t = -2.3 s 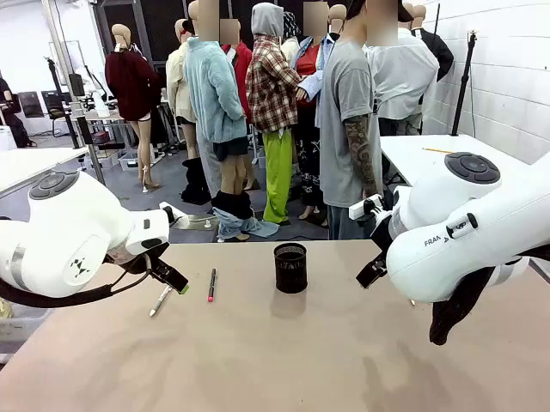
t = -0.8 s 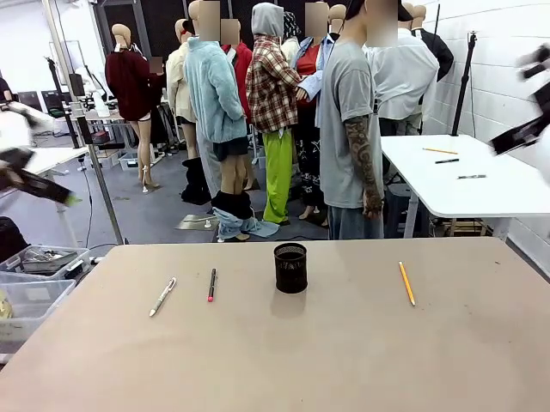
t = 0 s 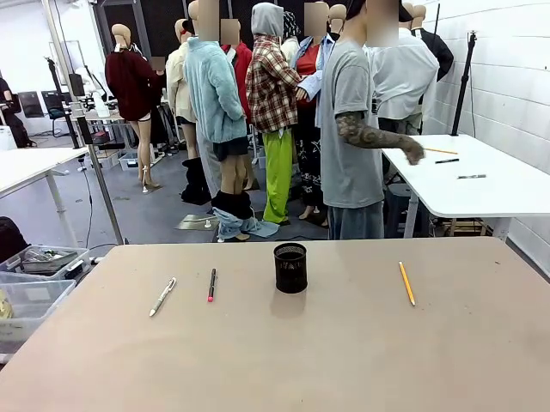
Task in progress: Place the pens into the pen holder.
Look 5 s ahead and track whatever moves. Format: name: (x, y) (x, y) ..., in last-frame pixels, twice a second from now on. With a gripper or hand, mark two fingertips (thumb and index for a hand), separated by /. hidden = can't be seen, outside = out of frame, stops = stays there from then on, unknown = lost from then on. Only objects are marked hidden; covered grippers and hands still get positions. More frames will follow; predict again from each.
yellow pencil: (407, 284) (407, 284) (407, 284) (407, 284) (407, 284) (407, 284) (407, 284) (407, 284) (406, 285) (398, 273) (380, 240)
grey pen with white end: (472, 177) hidden hidden hidden hidden (425, 129) (422, 127) (420, 126) hidden hidden hidden
hand on the left: (423, 155)/(418, 163) (448, 153)/(448, 161) (465, 167)/(466, 174) (450, 157)/(451, 164) (427, 141)/(429, 148) (426, 126)/(427, 132) (423, 127)/(424, 134) (432, 137)/(434, 144) (448, 153)/(449, 159) (439, 150)/(442, 155) (425, 136)/(428, 142)
hand on the right: outside outside outside outside outside (412, 124)/(418, 128) (413, 124)/(420, 127) (413, 124)/(419, 127) (407, 127)/(409, 132) (400, 131)/(395, 140) outside
robot's right gripper: outside (468, 205)/(430, 221) (461, 214)/(423, 229) (455, 220)/(419, 234) (424, 243)/(393, 252) (424, 266)/(394, 273) (425, 277)/(394, 282) (422, 280)/(394, 286) (413, 284)/(401, 287) (408, 287)/(405, 287) (401, 268)/(399, 269)

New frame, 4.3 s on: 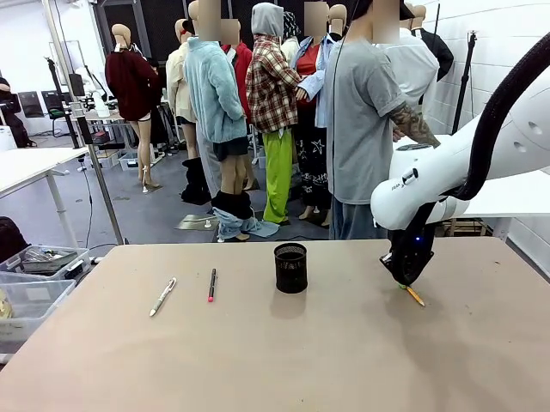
yellow pencil: (406, 286) (387, 253) (369, 221) (332, 219) (295, 217) (284, 221) (279, 228) (279, 242) (282, 257) stops
yellow pencil: hidden hidden hidden hidden (440, 151) (440, 151) (440, 151) hidden hidden hidden (429, 124)
hand on the left: (445, 155)/(448, 161) (431, 142)/(434, 148) (417, 128)/(419, 135) (417, 130)/(419, 137) (417, 133)/(419, 139) (425, 138)/(427, 144) (434, 144)/(438, 149) (442, 147)/(447, 150) (446, 148)/(452, 149) (442, 137)/(446, 143) (443, 121)/(446, 128)
hand on the right: (400, 131)/(395, 140) outside outside outside outside outside outside outside outside (408, 120)/(406, 127) (422, 121)/(425, 127)
robot's right gripper: (407, 286)/(404, 287) (407, 285)/(404, 286) (377, 229)/(375, 230) (291, 181)/(290, 183) (293, 219)/(293, 221) (279, 221)/(279, 222) (280, 232)/(280, 234) (283, 236)/(283, 240) (317, 224)/(315, 237) (431, 214)/(418, 232) outside/(540, 252)

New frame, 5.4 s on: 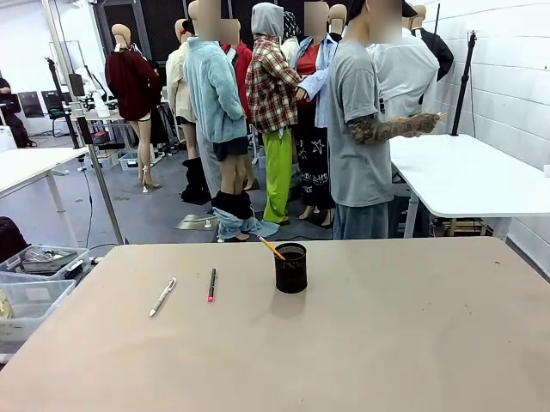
white pen: (162, 297) (162, 297) (162, 297) (162, 297) (162, 297) (162, 297) (162, 297) (162, 297) (162, 297) (166, 297) (178, 284)
yellow pencil: (425, 121) (416, 122) (405, 123) (370, 125) (314, 132) (277, 139) (273, 139) (273, 145) (231, 148) (221, 151) (231, 156)
black pen with blue end: (423, 121) (415, 123) (404, 124) (370, 127) (315, 134) (279, 142) (277, 143) (278, 149) (235, 152) (225, 155) (235, 160)
grey pen with white end: (424, 122) (416, 124) (405, 125) (371, 127) (316, 135) (281, 144) (278, 146) (280, 151) (238, 155) (228, 158) (237, 163)
hand on the left: (437, 116)/(437, 123) (428, 117)/(428, 124) (415, 120)/(415, 127) (374, 122)/(376, 129) (319, 126)/(322, 133) (279, 130)/(279, 139) (276, 129)/(274, 139) (278, 133)/(275, 143) (233, 137)/(231, 147) (222, 140)/(220, 150) (233, 144)/(230, 154)
hand on the right: (418, 130)/(418, 136) (409, 130)/(405, 137) (400, 133)/(395, 142) (377, 143)/(376, 154) (358, 176)/(360, 184) (350, 202)/(353, 210) (361, 223)/(364, 233) (381, 236)/(387, 246) (341, 235)/(348, 246) (329, 235)/(335, 245) (331, 236)/(337, 246)
robot's left gripper: outside (85, 207)/(44, 202) (128, 226)/(92, 222) (138, 246)/(104, 242) (161, 276)/(133, 271) (163, 275)/(135, 270) (173, 290)/(147, 286) (177, 293)/(150, 289) (171, 298)/(155, 295) (165, 297)/(162, 296) (180, 286)/(178, 285)

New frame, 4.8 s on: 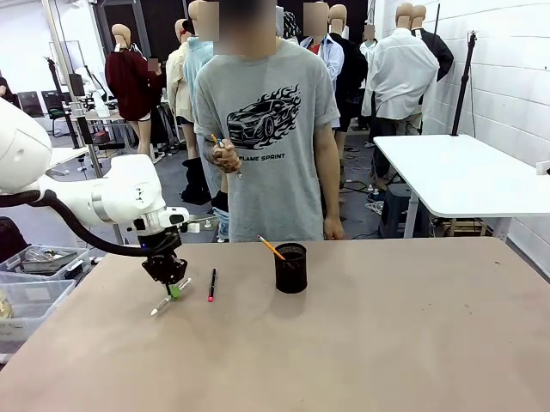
white pen: (171, 297) (188, 265) (205, 239) (163, 236) (121, 233) (79, 230) (120, 222) (194, 209) (235, 212) (266, 219) (290, 225)
yellow pencil: (224, 154) (241, 159) (262, 155) (271, 189) (279, 222) (288, 256) (287, 262) stops
black pen with blue end: (229, 158) (245, 164) (266, 161) (274, 196) (282, 231) (290, 267) stops
grey pen with white end: (231, 161) (247, 167) (267, 166) (276, 200) (285, 234) (294, 269) stops
hand on the left: (226, 142)/(223, 152) (243, 147)/(240, 157) (267, 146)/(263, 155) (274, 173)/(276, 178) (280, 201)/(288, 201) (286, 228)/(301, 224) (237, 204)/(232, 212) (231, 235)/(224, 243) (232, 243)/(226, 251) stops
hand on the right: (327, 236)/(333, 246) (338, 236)/(343, 246) (348, 238)/(352, 247) (350, 237)/(355, 247) (353, 237)/(357, 247) (355, 237)/(360, 247) (348, 238)/(353, 249) (329, 240)/(335, 250) (328, 240)/(334, 250) (331, 239)/(337, 248) (334, 238)/(339, 247)
robot's left gripper: (173, 297)/(170, 296) (190, 267)/(188, 266) (208, 239)/(207, 238) (173, 236)/(174, 235) (84, 227)/(85, 225) (81, 232)/(82, 231) (119, 226)/(120, 225) (199, 208)/(200, 206) (251, 206)/(253, 204) (283, 215)/(284, 213) (292, 226)/(294, 224)

